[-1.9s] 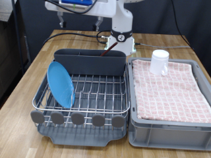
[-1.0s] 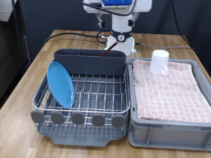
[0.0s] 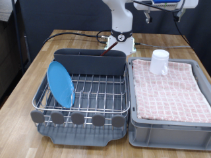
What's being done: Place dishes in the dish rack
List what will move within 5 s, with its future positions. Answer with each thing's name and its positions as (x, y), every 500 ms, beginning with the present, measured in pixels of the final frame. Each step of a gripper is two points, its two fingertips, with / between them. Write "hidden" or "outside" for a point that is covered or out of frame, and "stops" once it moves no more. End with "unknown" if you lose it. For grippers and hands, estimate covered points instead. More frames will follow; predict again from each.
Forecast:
gripper: (150, 23)/(173, 22) (150, 25)/(173, 25) (154, 30)/(177, 29) (157, 35)/(179, 34) (158, 41)/(179, 39) (159, 49)/(180, 47) (161, 58)/(181, 56) (160, 63)/(180, 61) (157, 66)/(177, 64) (156, 68)/(175, 67) (158, 69)/(171, 68)

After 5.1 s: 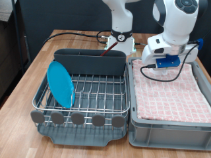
white mug: (160, 62) (160, 62) (159, 56) (157, 48) (155, 47) (150, 53) (147, 59) (142, 62) (135, 64) (128, 78) (126, 92)
gripper: (158, 69)/(171, 68) (163, 69)/(165, 69) (162, 62)/(164, 62) (160, 52)/(162, 52) (158, 51)/(160, 51) (152, 56)/(155, 56) (147, 65)/(150, 65) (144, 65)/(146, 65) (134, 67)/(137, 67) (128, 81)/(130, 81) (127, 95)/(129, 95)

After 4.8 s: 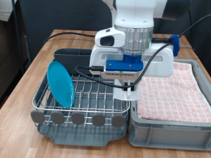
white mug: (126, 87) (126, 99) (124, 108) (122, 116) (121, 121) (120, 125) (119, 127) stops
gripper: (127, 90)/(129, 90) (126, 101)/(129, 101) (124, 112)/(127, 112) (121, 119)/(124, 119) (118, 126)/(121, 126) (117, 126)/(126, 125) (113, 118)/(140, 115) (111, 106)/(142, 106) (121, 86)/(154, 88) (136, 70)/(169, 73) (150, 60)/(181, 63)

